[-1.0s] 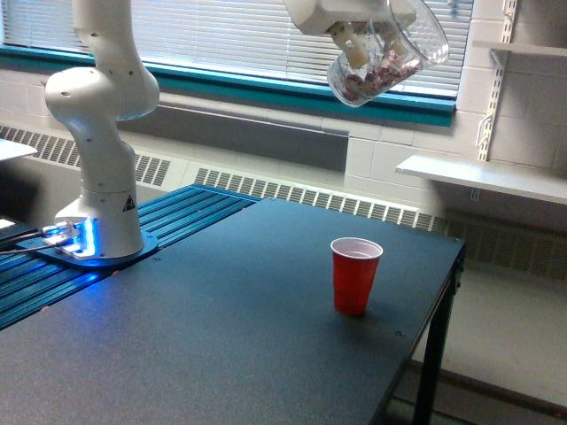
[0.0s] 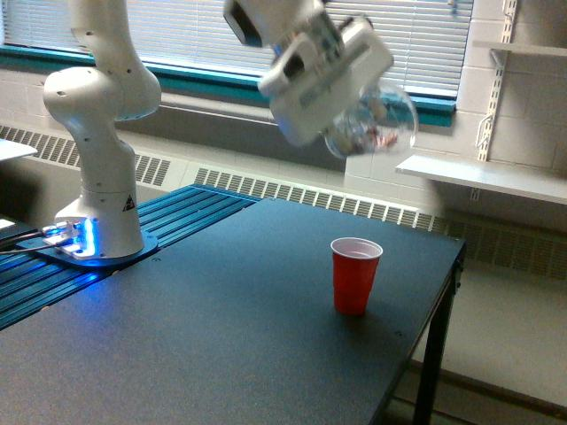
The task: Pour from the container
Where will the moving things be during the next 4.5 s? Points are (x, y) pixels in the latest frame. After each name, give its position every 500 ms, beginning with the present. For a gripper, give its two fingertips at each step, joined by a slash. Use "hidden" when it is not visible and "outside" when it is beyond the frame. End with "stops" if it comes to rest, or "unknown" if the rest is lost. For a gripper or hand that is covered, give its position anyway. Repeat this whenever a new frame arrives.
clear plastic cup: (373, 121) (375, 147) (376, 172) (373, 188) (363, 189) (356, 189) (356, 189) (354, 192) (354, 193) (355, 197)
red and white wrapped candies: (372, 140) (373, 160) (373, 181) (371, 196) (364, 203) (351, 195) (349, 191) (348, 194) (354, 212) hidden
gripper: (362, 131)/(365, 128) (371, 176)/(374, 172) (375, 182)/(378, 179) (364, 191)/(367, 188) (355, 189)/(357, 186) stops

